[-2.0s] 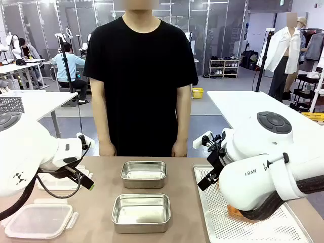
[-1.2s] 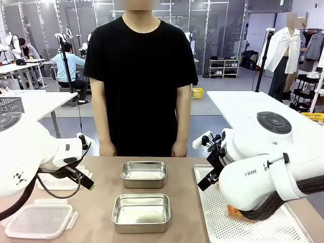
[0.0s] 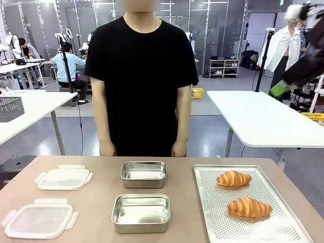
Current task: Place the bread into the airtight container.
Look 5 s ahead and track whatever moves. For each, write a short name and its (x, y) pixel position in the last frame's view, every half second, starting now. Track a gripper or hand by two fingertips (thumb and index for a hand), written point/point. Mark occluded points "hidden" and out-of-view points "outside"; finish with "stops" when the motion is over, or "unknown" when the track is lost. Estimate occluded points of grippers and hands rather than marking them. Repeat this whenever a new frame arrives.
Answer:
robot's right gripper: (295, 88)/(274, 94) outside outside outside outside outside (286, 121)/(278, 139) (265, 159)/(265, 180) (255, 175)/(260, 197) (253, 192)/(258, 213) (252, 194)/(257, 215)

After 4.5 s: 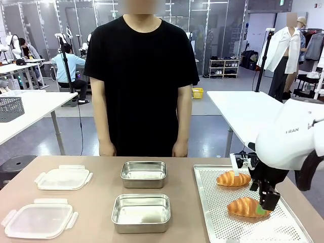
large croissant: (250, 208) (250, 208) (250, 208) (250, 208) (250, 208) (250, 195) (230, 172) (194, 178) (165, 187) (147, 196) (143, 208)
robot's right gripper: (253, 192)/(258, 213) (252, 194)/(257, 215) (248, 198)/(253, 219) (248, 201)/(252, 222) (247, 204)/(250, 217) (247, 199)/(249, 209) (233, 168)/(233, 176) (194, 176)/(192, 185) (167, 185)/(165, 195) (148, 194)/(145, 203) (144, 205)/(141, 215)

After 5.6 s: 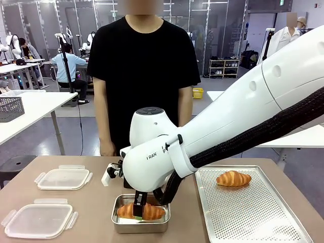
hand on the left: (115, 158)/(109, 163) (116, 158)/(110, 163) (117, 158)/(111, 163) (118, 158)/(112, 163) (117, 158)/(112, 163) (117, 158)/(112, 163) (119, 158)/(113, 163) (123, 158)/(117, 163) (127, 158)/(121, 163) (112, 159)/(106, 166) (77, 162)/(70, 172)
hand on the right: (174, 158)/(178, 164) (175, 158)/(180, 164) (177, 158)/(181, 164) (178, 158)/(182, 164) (177, 158)/(182, 164) (177, 158)/(181, 164) (178, 158)/(182, 163) (182, 158)/(186, 163) (185, 158)/(189, 163) (182, 157)/(186, 162) (171, 155)/(175, 160)
robot's right gripper: (143, 203)/(139, 218) (143, 197)/(138, 218) (144, 197)/(138, 218) (144, 197)/(138, 218) (144, 197)/(138, 218) (150, 175)/(146, 196) (175, 157)/(172, 177) (236, 152)/(228, 169) (278, 167)/(263, 181) (277, 167)/(262, 181) (275, 159)/(261, 173)

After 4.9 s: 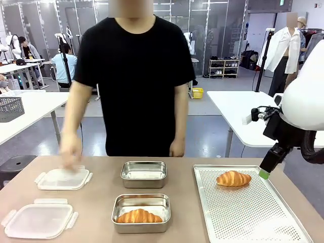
small croissant: (234, 179) (234, 179) (234, 179) (234, 179) (234, 179) (234, 179) (234, 179) (234, 179) (234, 177) (237, 168) (233, 153)
large clear plastic lid: (39, 220) (56, 198) (78, 189) (106, 197) (135, 206) (141, 208) stops
hand on the left: (79, 162)/(72, 172) (67, 164)/(61, 171) (69, 171)/(62, 179) (93, 187)/(82, 197) (116, 203)/(101, 216) (127, 200)/(121, 219) (135, 191)/(144, 218) (132, 194)/(129, 217) (127, 197)/(108, 216) (125, 195)/(108, 212) (123, 181)/(110, 193)
hand on the right: (171, 156)/(175, 161) (172, 151)/(175, 156) (172, 156)/(176, 161) (171, 177)/(177, 182) (169, 198)/(178, 202) (160, 198)/(163, 212) (147, 191)/(138, 219) (152, 194)/(152, 219) (160, 199)/(175, 216) (162, 196)/(175, 214) (168, 180)/(181, 195)
robot's right gripper: (277, 163)/(262, 176) (262, 150)/(248, 161) (258, 146)/(244, 155) (243, 148)/(239, 160) (236, 158)/(242, 171) (236, 162)/(242, 175) (234, 169)/(239, 182) (233, 174)/(238, 187) (234, 177)/(236, 184) (237, 169)/(239, 175) (242, 150)/(244, 157)

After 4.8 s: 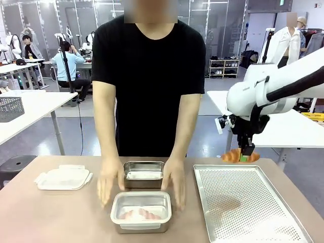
small croissant: (240, 155) (223, 150) (202, 146) (168, 149) (152, 158) (145, 165) (144, 167) (144, 170) (143, 175) stops
hand on the left: (123, 190)/(105, 204) (125, 167)/(117, 176) (120, 149)/(121, 154) (96, 152)/(95, 155) (117, 145)/(115, 149) (124, 147)/(122, 152) (112, 153)/(109, 157) (109, 155)/(105, 159) (115, 155)/(111, 159) stops
hand on the right: (164, 190)/(179, 208) (174, 165)/(183, 175) (185, 146)/(188, 150) (196, 154)/(198, 158) (194, 157)/(198, 162) (184, 157)/(188, 162) (174, 155)/(178, 160) (169, 155)/(172, 159) (170, 157)/(174, 161) (173, 157)/(177, 161) (173, 157)/(177, 161)
robot's right gripper: (240, 155)/(242, 162) (237, 148)/(238, 154) (204, 144)/(203, 151) (172, 146)/(169, 152) (155, 156)/(152, 163) (147, 162)/(144, 169) (149, 163)/(145, 171) (149, 158)/(143, 172) stops

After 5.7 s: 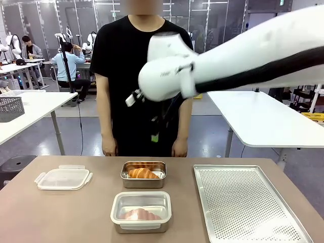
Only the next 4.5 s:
small clear plastic lid: (64, 179) (64, 179) (64, 179) (69, 175) (111, 156) (132, 144) (149, 137) (146, 152) (144, 167) (143, 170)
hand on the left: (116, 155)/(112, 159) (114, 154)/(110, 158) (78, 158)/(70, 164) (77, 165)/(72, 166) (122, 141)/(116, 144) (129, 134)/(122, 139) (134, 130)/(127, 138) (135, 142)/(128, 153) (136, 153)/(128, 168) (138, 157)/(139, 174)
hand on the right: (173, 156)/(177, 161) (173, 155)/(176, 160) (171, 155)/(174, 160) (175, 154)/(178, 157) (176, 150)/(176, 156) (170, 142)/(171, 148) (164, 137)/(165, 143) (154, 144)/(154, 154) (144, 152)/(143, 164) (144, 157)/(137, 174)
robot's right gripper: (166, 127)/(156, 140) (230, 105)/(215, 117) (290, 87)/(266, 96) outside/(312, 88) stops

